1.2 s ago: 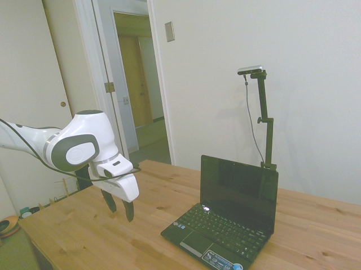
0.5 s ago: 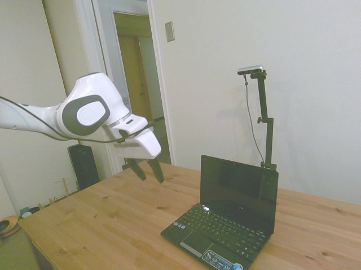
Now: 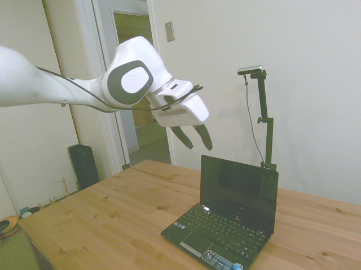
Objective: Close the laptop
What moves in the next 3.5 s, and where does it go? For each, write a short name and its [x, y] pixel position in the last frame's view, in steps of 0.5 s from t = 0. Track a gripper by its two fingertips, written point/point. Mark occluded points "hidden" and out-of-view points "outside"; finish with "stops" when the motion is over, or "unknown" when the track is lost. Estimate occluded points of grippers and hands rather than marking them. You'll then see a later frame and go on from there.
black laptop: [225, 214] [225, 214] [225, 214] [225, 214] [225, 214] [223, 215] [220, 222] [217, 233]
gripper: [209, 147]/[192, 146] [245, 146]/[226, 143] [260, 160]/[241, 155] [254, 163]/[238, 158] [244, 169]/[234, 165] [225, 169]/[223, 168] [205, 181]/[205, 181] [186, 218]/[186, 218]

